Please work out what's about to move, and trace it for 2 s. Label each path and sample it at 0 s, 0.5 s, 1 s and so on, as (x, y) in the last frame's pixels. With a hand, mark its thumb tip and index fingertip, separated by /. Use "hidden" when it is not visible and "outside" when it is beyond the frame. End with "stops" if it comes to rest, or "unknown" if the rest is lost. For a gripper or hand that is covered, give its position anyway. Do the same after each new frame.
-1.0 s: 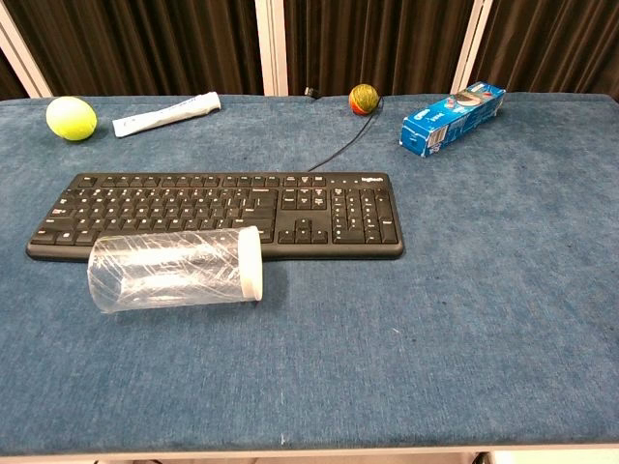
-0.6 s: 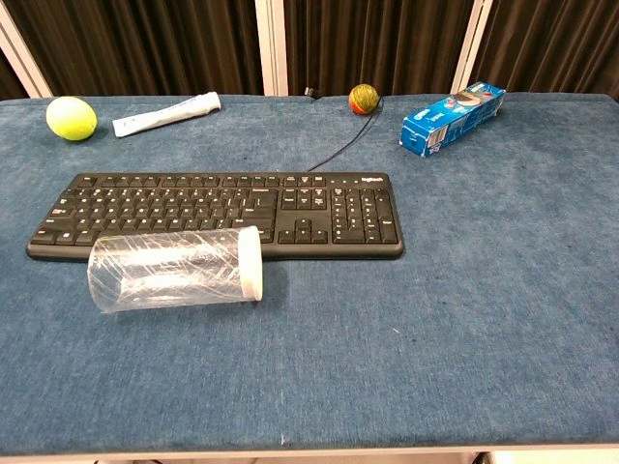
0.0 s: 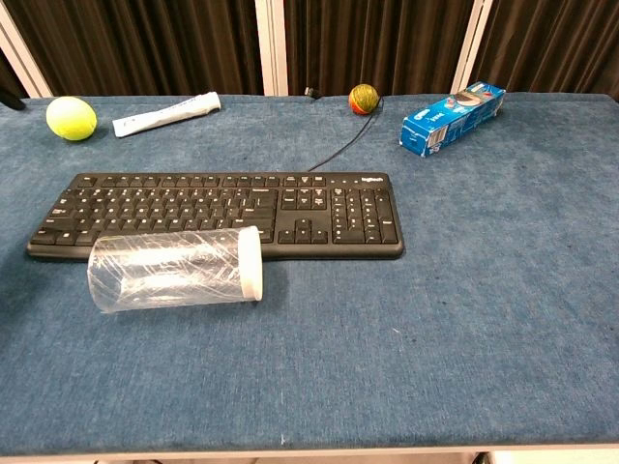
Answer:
left robot hand: (0, 121)/(21, 106) (26, 155)/(77, 156) (34, 179)/(83, 183) (6, 117)/(40, 108) outside

